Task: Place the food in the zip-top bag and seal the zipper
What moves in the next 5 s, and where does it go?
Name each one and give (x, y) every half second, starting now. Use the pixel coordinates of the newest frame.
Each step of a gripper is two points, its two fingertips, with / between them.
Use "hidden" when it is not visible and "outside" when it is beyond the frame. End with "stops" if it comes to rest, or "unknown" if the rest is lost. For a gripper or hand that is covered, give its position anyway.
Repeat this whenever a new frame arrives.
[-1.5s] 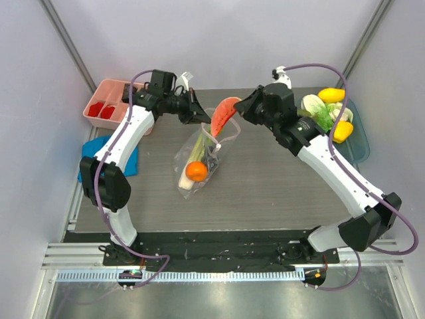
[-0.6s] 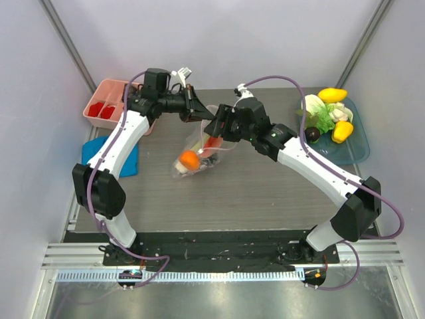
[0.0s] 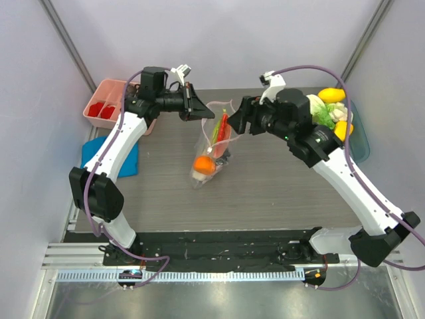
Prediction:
clear zip-top bag: (215, 142) (215, 143) (215, 145) (214, 150) (213, 153) stops
watermelon slice: (222, 136) (218, 139) (214, 142) (209, 150) (206, 155) (205, 156) stops
orange fruit: (205, 165) (207, 168) (210, 171) (211, 178) (212, 183) stops
celery stalk: (211, 146) (216, 148) (221, 150) (220, 153) (220, 156) (219, 156) stops
left gripper: (214, 118)/(215, 116) (209, 125)/(210, 124) (203, 133)/(205, 131) (201, 137)/(203, 135) (200, 139)/(202, 138) (201, 139)/(203, 138) (202, 139)/(204, 138) (203, 139)/(205, 138) stops
right gripper: (227, 121)/(238, 134) (225, 127)/(231, 134) (224, 132)/(225, 134) (225, 134)/(226, 136) (237, 134)/(239, 136) (265, 133)/(269, 135) (293, 131)/(299, 133) (321, 129)/(329, 132) (341, 124)/(350, 127) (340, 112)/(350, 115) (332, 126)/(349, 130)

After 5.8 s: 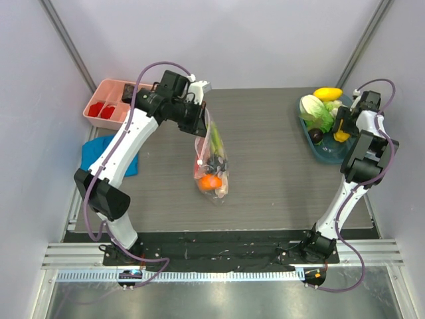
clear zip-top bag: (211, 158) (212, 158) (218, 151) (220, 146) (218, 146) (219, 148) (219, 146) (222, 146) stops
watermelon slice: (201, 158) (201, 158) (207, 153) (210, 150) stops
yellow bell pepper: (343, 132) (343, 132) (343, 116) (321, 95) (265, 85) (230, 111) (230, 130) (226, 151) (224, 159) stops
orange fruit: (210, 182) (210, 182) (212, 180) (211, 176) (207, 172) stops
celery stalk: (218, 159) (218, 158) (222, 153) (223, 147) stops
left gripper: (205, 138)/(207, 136) (206, 136)/(208, 135) (209, 131)/(211, 130) (213, 129)/(215, 128) (217, 130)/(219, 129) (219, 129)/(221, 127) (218, 128)/(220, 126) (219, 128)/(221, 127) (220, 129)/(222, 128) (219, 131)/(221, 129) (218, 132)/(220, 131)
right gripper: (333, 131)/(348, 135) (333, 131)/(347, 135) (334, 115)/(348, 121) (312, 96)/(327, 105) (256, 89)/(274, 101) (221, 114)/(239, 124) (222, 134)/(238, 143) (231, 121)/(248, 131) (282, 97)/(301, 105) (330, 106)/(347, 111) (316, 128)/(328, 136)

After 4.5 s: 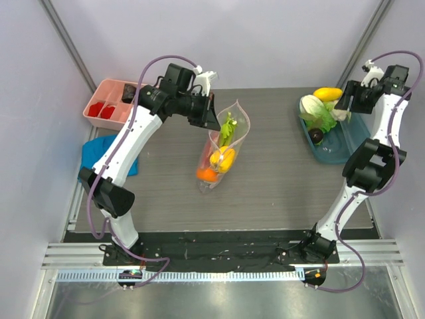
dark round fruit: (316, 136) (316, 136) (317, 137) (320, 140) (325, 120) (309, 120) (289, 125) (269, 130) (249, 135) (228, 140) (224, 143)
right gripper: (335, 108)/(351, 112) (314, 130)/(325, 138) (311, 135)/(322, 143) (314, 137)/(327, 146) (320, 117)/(334, 126) (321, 111)/(335, 119) (322, 109)/(335, 114) (322, 107)/(335, 110) (323, 105)/(335, 105) (323, 103)/(335, 101) (320, 101)/(333, 103)

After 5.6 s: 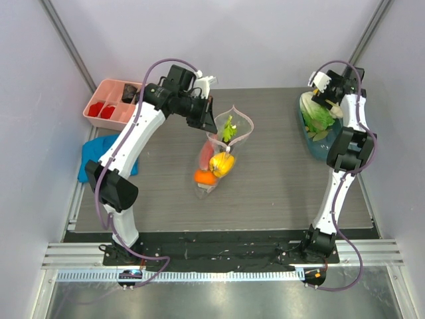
clear zip-top bag: (221, 150) (220, 152) (218, 153) (217, 154) (217, 154) (217, 155) (215, 156) stops
celery stalk: (217, 152) (215, 153) (214, 155) (213, 155) (212, 156) (212, 156) stops
right gripper: (315, 100)/(330, 109) (316, 100)/(331, 108) (322, 96)/(336, 106) (332, 89)/(344, 103) (321, 92)/(335, 104) (314, 98)/(330, 106) (315, 99)/(330, 107) (320, 98)/(334, 108) (333, 88)/(345, 99) (323, 93)/(336, 106) (314, 101)/(327, 113)

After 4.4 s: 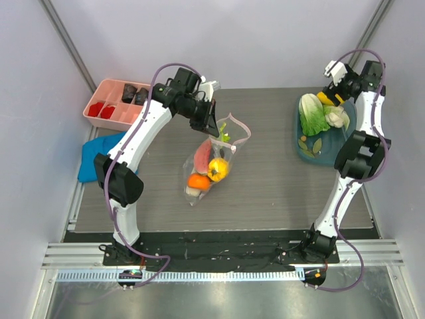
dark round fruit: (220, 152) (220, 152) (220, 152) (220, 152) (220, 152) (219, 152) (218, 154) (210, 150) (210, 150) hidden hidden
yellow mango: (331, 98) (330, 100) (331, 100) (333, 102) (340, 92) (312, 88) (254, 100) (230, 117) (225, 125) (220, 136) (217, 143)
teal plastic tray: (327, 130) (326, 130) (318, 127) (313, 128) stops
white cauliflower: (337, 116) (335, 116) (332, 117) (330, 120) stops
left gripper: (218, 138)/(220, 136) (218, 138)/(220, 136) (218, 138)/(220, 136) (218, 138)/(220, 136) (219, 138)/(220, 136) (220, 138)/(221, 136) (222, 137)/(223, 135) (215, 129)/(217, 127) (213, 130)/(214, 128) (212, 131)/(212, 129) (210, 133)/(211, 131)
right gripper: (324, 92)/(337, 106) (314, 101)/(327, 113) (315, 97)/(327, 110) (323, 99)/(333, 110) (330, 93)/(341, 101) (304, 84)/(320, 97) (252, 90)/(265, 104) (226, 106)/(239, 118) (220, 115)/(232, 124) (214, 121)/(229, 130) (231, 123)/(247, 134)

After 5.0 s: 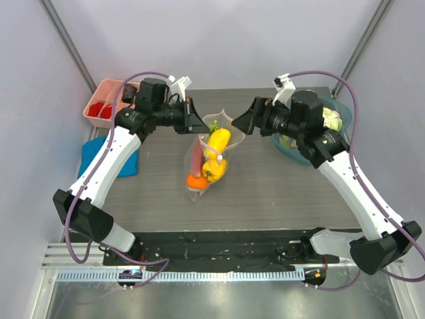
clear zip-top bag: (211, 154) (211, 155) (237, 152) (231, 155) (230, 155) (218, 172) (208, 186) (201, 189) (200, 194) stops
watermelon slice: (197, 157) (196, 163) (227, 162) (225, 169) (224, 169) (212, 192) (208, 201) (212, 200) (211, 206) stops
yellow bell pepper: (214, 169) (214, 173) (251, 153) (243, 158) (243, 158) (229, 183) (219, 190) (213, 179) (213, 186) stops
yellow mango: (217, 143) (216, 147) (237, 156) (228, 159) (228, 159) (216, 181) (201, 193) (193, 191) (196, 201) stops
orange fruit: (197, 181) (199, 184) (252, 162) (245, 167) (245, 167) (231, 192) (226, 196) (227, 184) (227, 189) stops
celery stalk: (205, 156) (206, 158) (223, 152) (218, 150) (218, 150) hidden hidden (191, 202) (190, 207) stops
left gripper: (210, 134)/(211, 132) (209, 142)/(210, 139) (209, 159)/(210, 157) (210, 203)/(217, 195) (227, 177)/(234, 172) (214, 174)/(216, 170) (199, 185)/(201, 181) (188, 181)/(189, 178) (182, 191)/(184, 187) stops
right gripper: (232, 123)/(248, 134) (231, 135)/(233, 138) (221, 134)/(223, 135) (217, 137)/(219, 139) (216, 138)/(218, 139) (209, 138)/(212, 140) (223, 146)/(226, 151) (256, 146)/(251, 165) (226, 150)/(228, 173) (212, 153)/(218, 172) (207, 165)/(211, 175)

